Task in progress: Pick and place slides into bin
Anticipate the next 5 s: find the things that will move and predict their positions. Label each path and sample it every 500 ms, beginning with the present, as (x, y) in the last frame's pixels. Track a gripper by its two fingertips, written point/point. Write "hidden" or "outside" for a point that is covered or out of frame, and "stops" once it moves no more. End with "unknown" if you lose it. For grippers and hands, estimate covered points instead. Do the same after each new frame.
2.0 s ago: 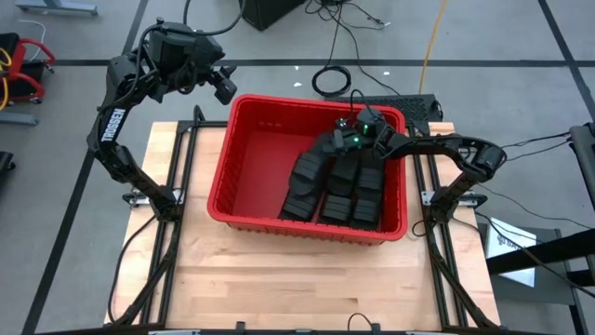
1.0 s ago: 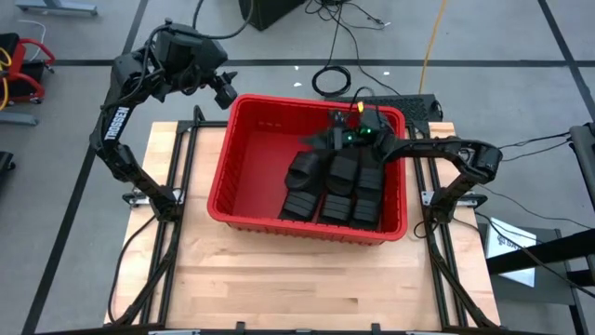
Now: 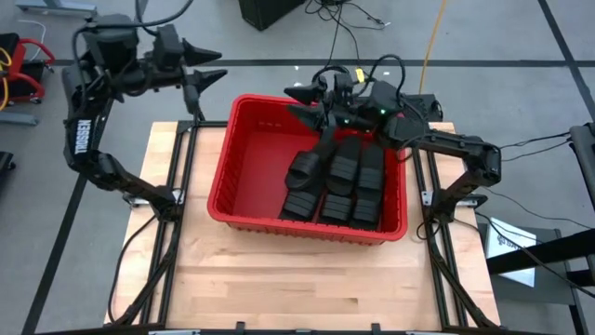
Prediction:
left gripper: (223, 55)/(228, 72) (204, 62)/(205, 78) (201, 70)/(201, 87) (197, 79)/(197, 95) (219, 102)/(218, 118) (234, 130)/(232, 144) (220, 146)/(218, 157) (221, 154)/(219, 165) (224, 159)/(223, 170) (225, 162)/(226, 173) (219, 156)/(221, 167)
right gripper: (284, 90)/(287, 107) (306, 106)/(311, 125) (341, 107)/(348, 127) (376, 108)/(386, 130) (397, 123)/(406, 144) (405, 142)/(409, 158) (408, 148)/(406, 161) (400, 151)/(402, 165) (386, 159)/(388, 173) (375, 165)/(377, 180) (377, 164)/(380, 179)

